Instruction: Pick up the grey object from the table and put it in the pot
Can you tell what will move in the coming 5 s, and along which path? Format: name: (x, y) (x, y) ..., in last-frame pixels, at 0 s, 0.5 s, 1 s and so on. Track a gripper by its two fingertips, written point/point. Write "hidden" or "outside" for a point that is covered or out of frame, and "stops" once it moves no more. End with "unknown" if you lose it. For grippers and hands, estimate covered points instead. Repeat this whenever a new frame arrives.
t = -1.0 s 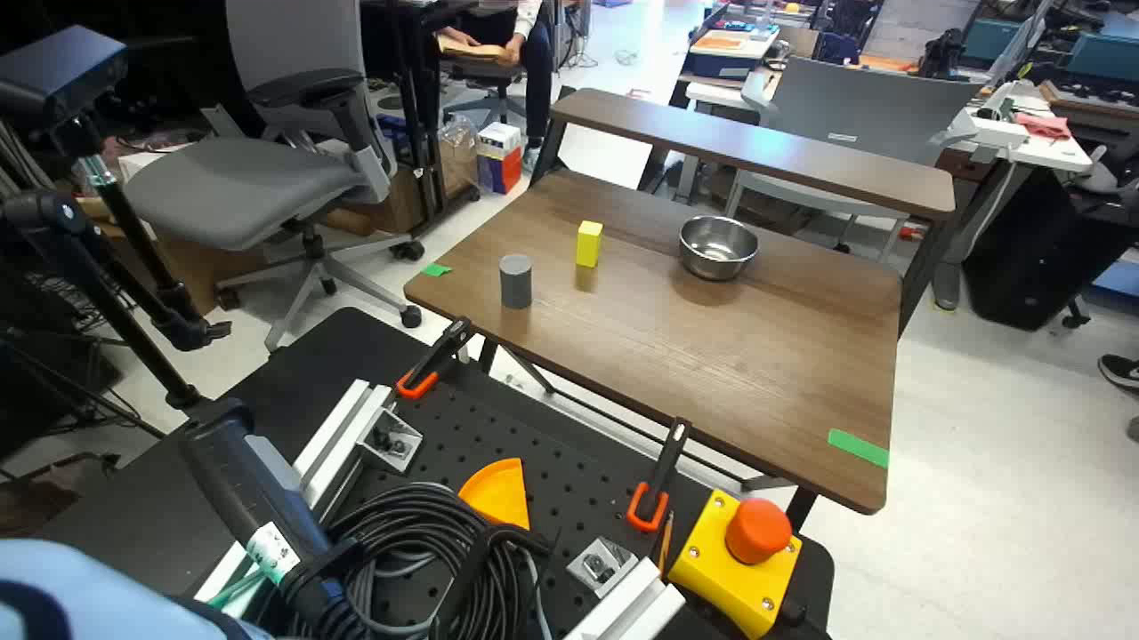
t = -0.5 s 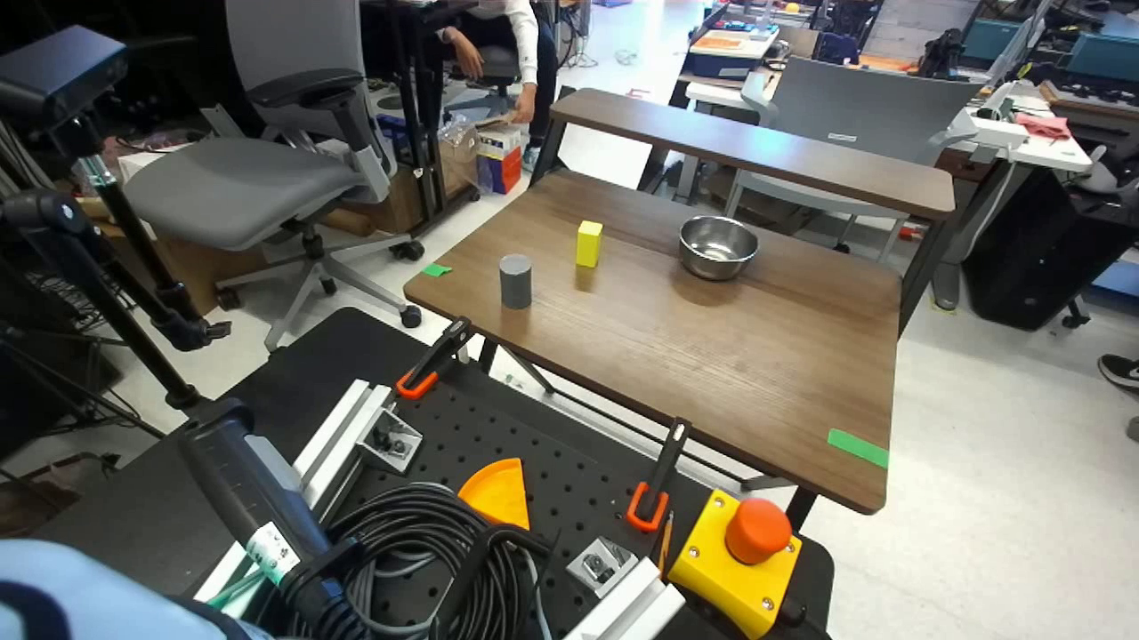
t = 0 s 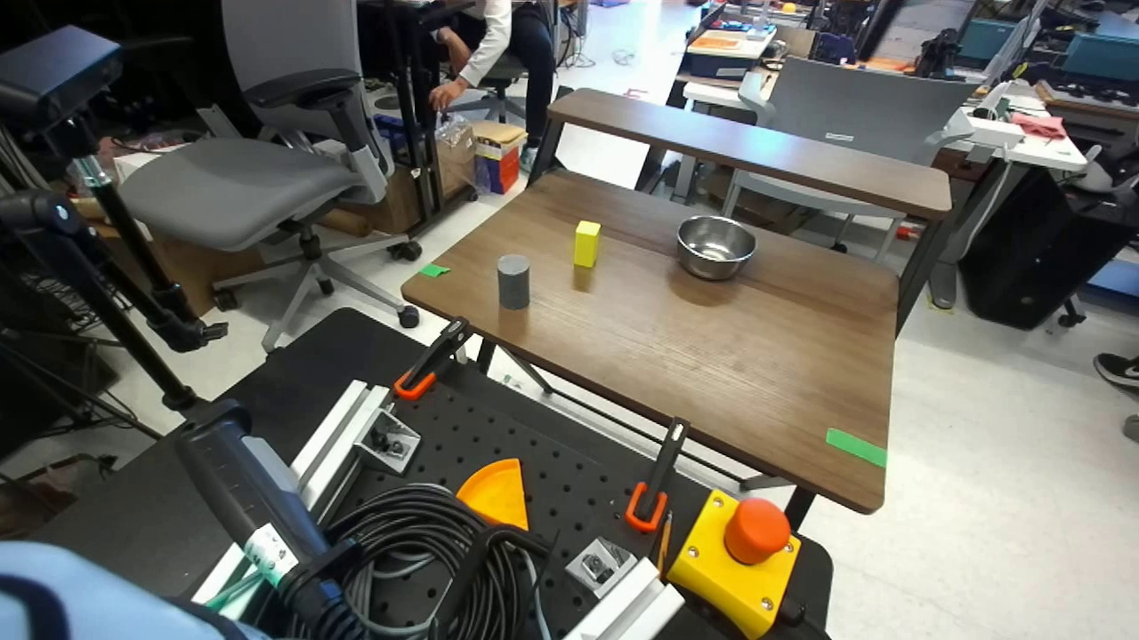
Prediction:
grey cylinder: (516, 281) (516, 281) (516, 281) (516, 281) (516, 281) (515, 278) (534, 242) (600, 180) (683, 171) (727, 194) (726, 222)
gripper: (859, 58)/(705, 12) (595, 176)/(507, 157) (546, 238)/(475, 222) (539, 251)/(476, 234) (538, 267)/(480, 251) (532, 276)/(498, 266) (539, 247)/(514, 239) (624, 167)/(596, 157) (710, 168)/(682, 157) (752, 195)/(727, 184) (746, 220)/(724, 210)

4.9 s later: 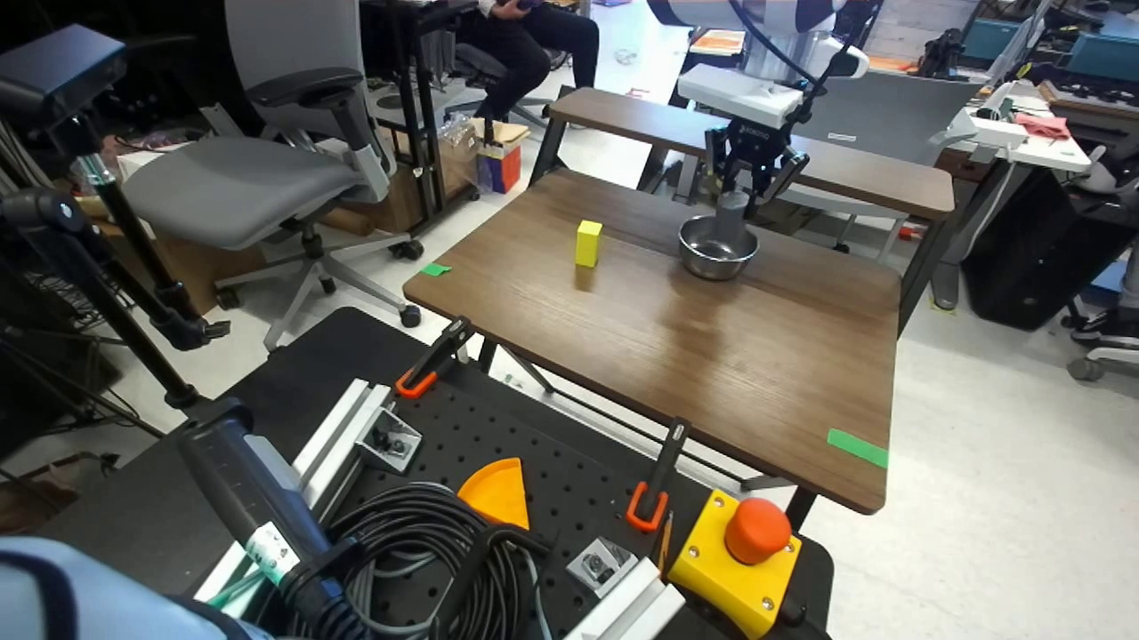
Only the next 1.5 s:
grey cylinder: (730, 219) (715, 230) (708, 233) (703, 235)
gripper: (749, 217)/(726, 207) (733, 229)/(712, 219) (726, 236)/(691, 217) (726, 180)/(679, 154)

